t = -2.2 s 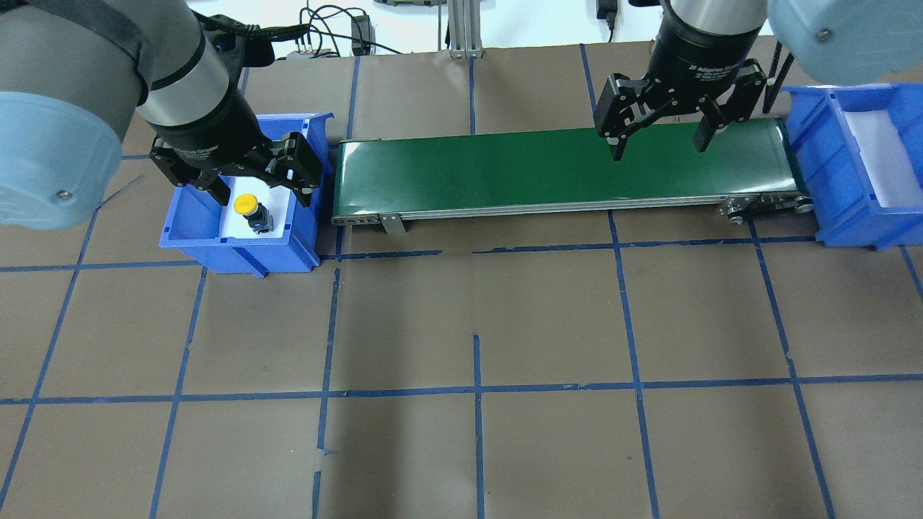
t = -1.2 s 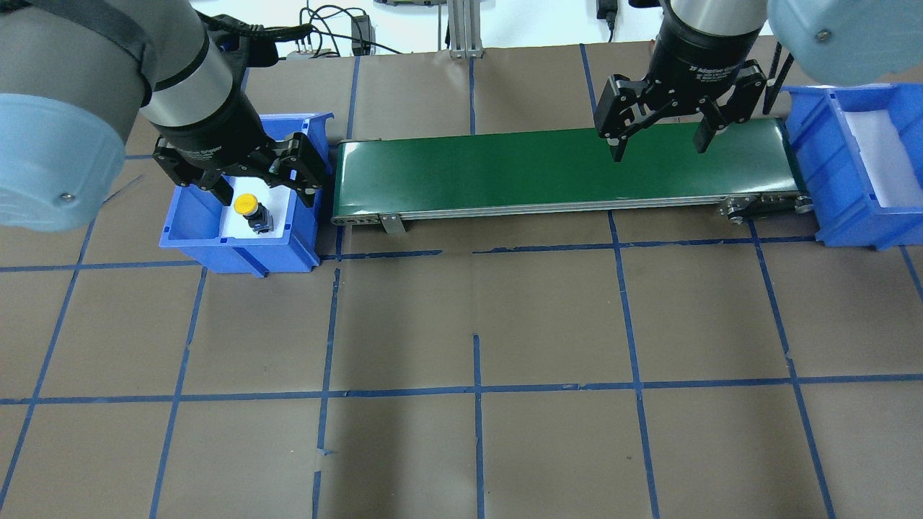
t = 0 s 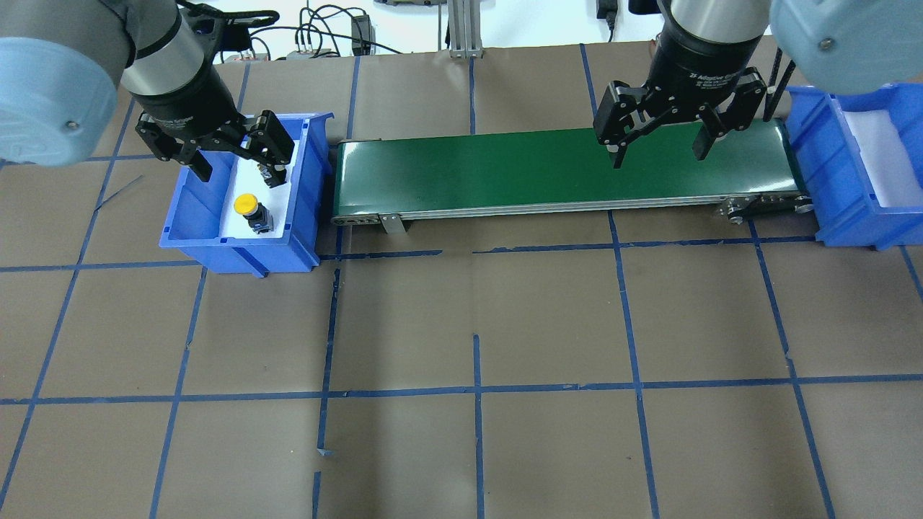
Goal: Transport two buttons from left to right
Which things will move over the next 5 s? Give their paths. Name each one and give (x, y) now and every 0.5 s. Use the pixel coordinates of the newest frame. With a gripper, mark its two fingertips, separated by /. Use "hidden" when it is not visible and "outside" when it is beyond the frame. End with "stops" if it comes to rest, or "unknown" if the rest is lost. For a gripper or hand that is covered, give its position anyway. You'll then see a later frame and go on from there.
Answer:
yellow push button: (254, 212) (254, 212) (254, 212) (252, 211) (241, 199) (252, 178) (306, 163) (367, 169) (385, 165) (391, 165) (399, 166)
robot's left gripper: (213, 177)/(281, 179) (201, 183)/(256, 184) (225, 204)/(273, 204) (231, 210)/(273, 210) (239, 205)/(259, 205) (220, 172)/(243, 172) (296, 163)/(319, 163) (363, 168)/(384, 171) (378, 162)/(398, 166) (380, 163)/(400, 166) (370, 156)/(410, 163)

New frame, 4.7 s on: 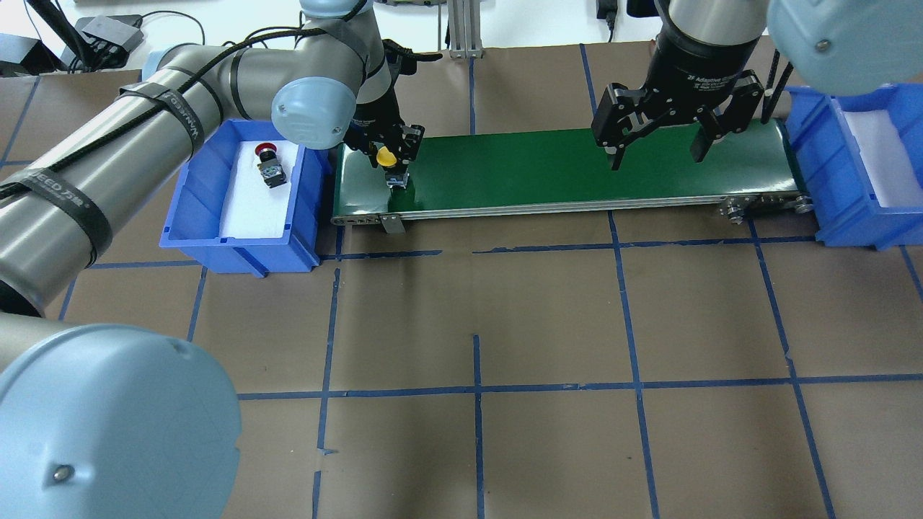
yellow push button: (392, 166) (401, 166) (410, 166) (417, 166) (424, 165) (432, 164) (437, 164) (444, 163) (450, 163) (457, 163) (464, 163)
red push button: (270, 164) (270, 164) (270, 164) (270, 164) (270, 164) (270, 164) (270, 164) (269, 165) (264, 165) (250, 150) (246, 140)
robot's left gripper: (380, 163)/(402, 167) (363, 149)/(411, 158) (313, 138)/(368, 144) (254, 141)/(313, 145) (230, 137)/(282, 145) (226, 139)/(274, 142) (239, 146)/(285, 148) (248, 157)/(290, 159) (261, 159)/(279, 160) (252, 143)/(269, 144) (239, 129)/(258, 130)

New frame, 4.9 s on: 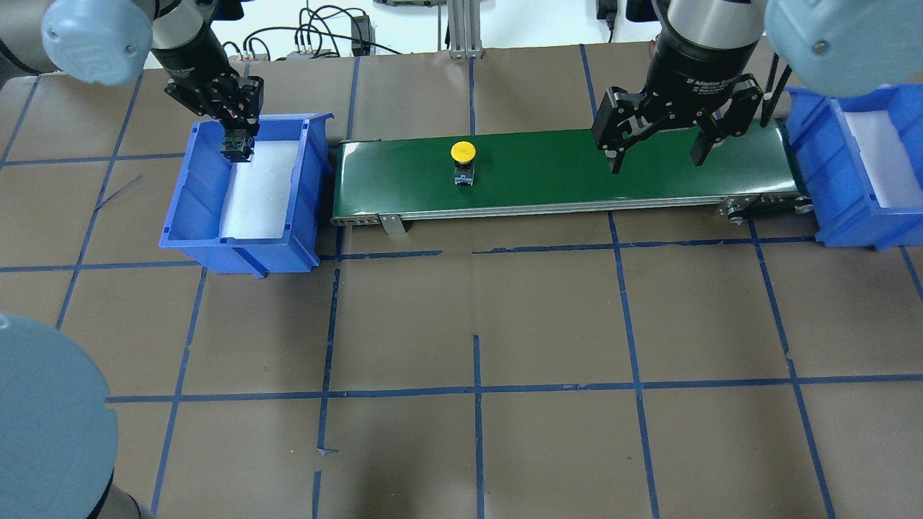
yellow push button: (463, 163) (470, 162) (478, 162) (485, 161) (492, 161) (499, 161) (505, 160) (513, 160) (520, 160) (527, 159) (534, 159)
red push button: (238, 138) (293, 148) (349, 157) (391, 166) (398, 173) (404, 178) (410, 178) (417, 178) (425, 177) (432, 177) (439, 177)
robot's left gripper: (238, 130)/(256, 130) (288, 131)/(309, 130) (351, 138)/(371, 138) (389, 163)/(407, 164) (393, 172)/(410, 174) (382, 168)/(418, 170) (359, 148)/(413, 151) (306, 137)/(375, 140) (268, 176)/(341, 177) (262, 200)/(334, 201) (261, 200)/(333, 201)

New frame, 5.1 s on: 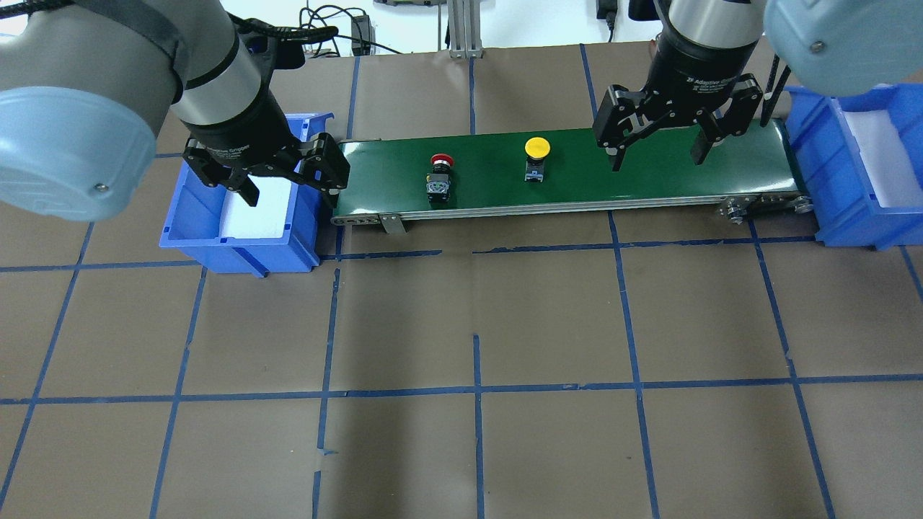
yellow push button: (535, 159) (543, 159) (551, 159) (559, 159) (568, 157) (575, 157) (583, 156) (591, 156) (598, 156) (606, 155) (614, 155)
red push button: (440, 177) (447, 177) (455, 176) (463, 176) (470, 176) (478, 174) (485, 174) (492, 173) (500, 173) (507, 173) (515, 173)
robot's right gripper: (617, 165)/(692, 159) (623, 161)/(698, 156) (634, 156)/(707, 155) (634, 156)/(707, 157) (634, 153)/(705, 146) (636, 145)/(707, 138) (638, 136)/(710, 129) (638, 136)/(709, 129) (621, 126)/(685, 121) (597, 133)/(651, 128) (590, 151)/(639, 148)

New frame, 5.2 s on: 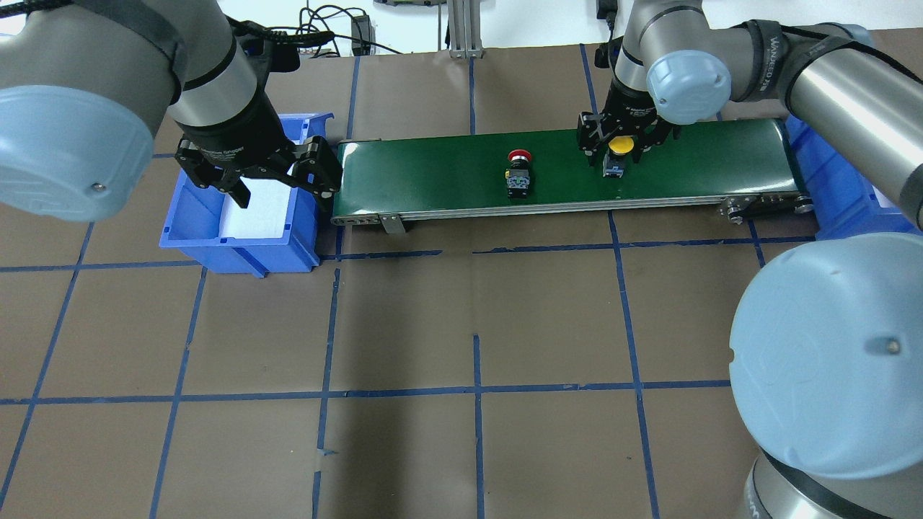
yellow push button: (617, 156) (624, 144) (726, 93) (870, 99) (900, 142) (890, 186) (888, 195) (888, 195) (888, 195) (888, 195) hidden
red push button: (518, 173) (526, 172) (532, 172) (540, 171) (547, 170) (554, 170) (562, 170) (569, 169) (577, 169) (586, 169) (593, 169)
robot's right gripper: (593, 160)/(635, 158) (611, 155)/(631, 154) (706, 93)/(728, 91) (872, 105)/(893, 102) (900, 137)/(919, 134) (891, 134)/outside (866, 90)/(921, 77) (683, 83)/(740, 69) (601, 128)/(657, 118) (582, 150)/(634, 142) (577, 168)/(629, 166)

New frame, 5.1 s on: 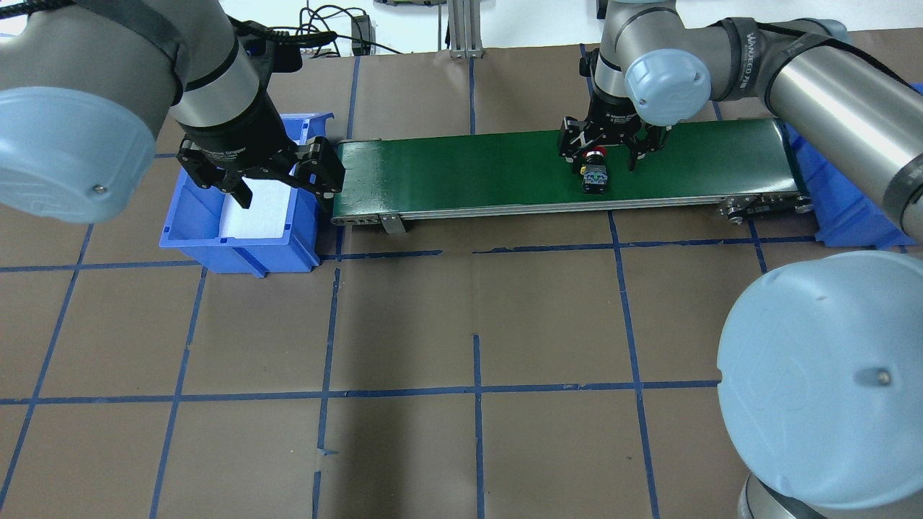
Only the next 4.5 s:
red push button: (594, 169) (602, 169) (692, 138) (791, 104) (878, 85) (907, 133) hidden hidden hidden hidden
robot's right gripper: (577, 169)/(629, 167) (588, 173)/(615, 173) (603, 138)/(625, 138) (713, 80)/(739, 80) (885, 84)/(910, 81) (906, 137)/outside (898, 126)/outside (848, 72)/(911, 63) (705, 77)/(775, 61) (642, 100)/(719, 89)

